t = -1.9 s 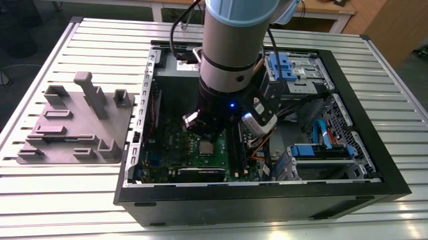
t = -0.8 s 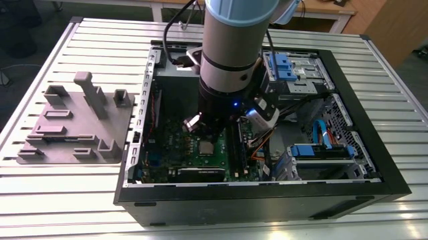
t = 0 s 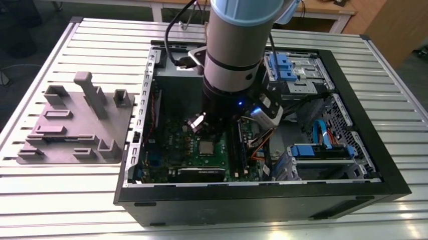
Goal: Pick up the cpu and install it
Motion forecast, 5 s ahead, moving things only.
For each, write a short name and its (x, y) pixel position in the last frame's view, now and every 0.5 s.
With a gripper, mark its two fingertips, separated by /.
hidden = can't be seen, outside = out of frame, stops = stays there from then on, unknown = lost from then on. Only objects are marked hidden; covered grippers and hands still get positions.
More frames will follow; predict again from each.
gripper: (218, 142)/(218, 142) (220, 140)/(220, 140) (220, 140)/(220, 140) (220, 140)/(220, 140) (220, 134)/(220, 134) (220, 131)/(220, 131) (220, 131)/(220, 131) (220, 131)/(220, 131) (219, 131)/(219, 131) (219, 131)/(219, 131) (224, 130)/(224, 130)

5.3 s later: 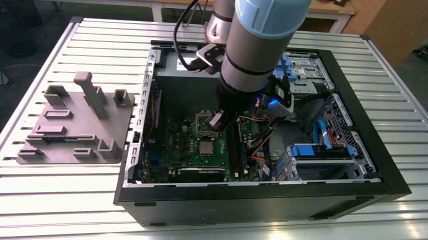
gripper: (227, 129)/(227, 129) (229, 128)/(229, 128) (229, 124)/(229, 124) (228, 123)/(228, 123) (227, 123)/(227, 123) (227, 120)/(227, 121) stops

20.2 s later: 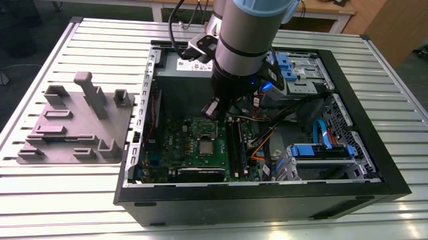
metal CPU socket load plate: (206, 130) (206, 130) (206, 131) (206, 131) (206, 132) (206, 133) (206, 134) (206, 134) (206, 140) (206, 147) (206, 147)

